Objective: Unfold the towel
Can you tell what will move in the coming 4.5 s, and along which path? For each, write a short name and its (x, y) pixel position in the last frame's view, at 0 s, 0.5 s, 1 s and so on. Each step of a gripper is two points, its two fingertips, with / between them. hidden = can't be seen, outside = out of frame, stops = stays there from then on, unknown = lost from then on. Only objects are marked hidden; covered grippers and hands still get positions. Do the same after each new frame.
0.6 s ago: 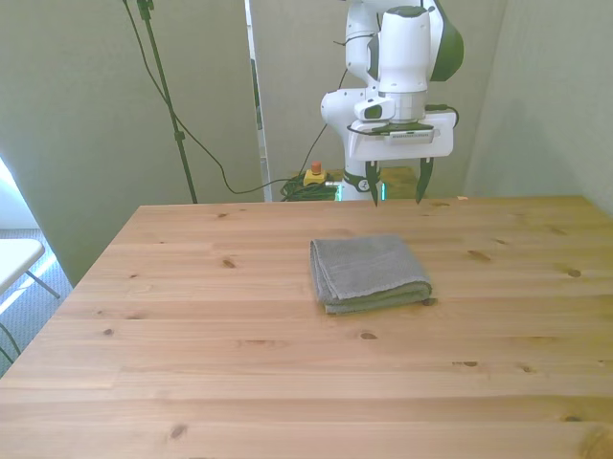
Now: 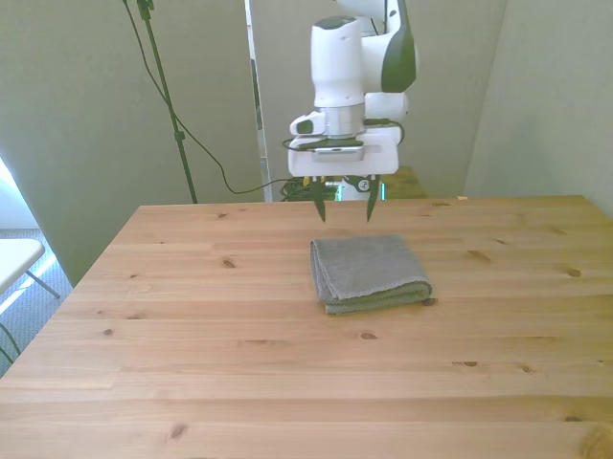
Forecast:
gray towel: (369, 273) (369, 273) (369, 273) (369, 273) (369, 273) (373, 273) (396, 272) (433, 273) (446, 283) (446, 283)
gripper: (326, 217)/(366, 217) (307, 235)/(345, 230) (307, 244)/(344, 236) (310, 249)/(346, 240) (320, 247)/(338, 243) (346, 238)/(350, 237) (451, 217)/(451, 217) (510, 233)/(510, 233) (542, 248)/(546, 244) (496, 249)/(515, 242)

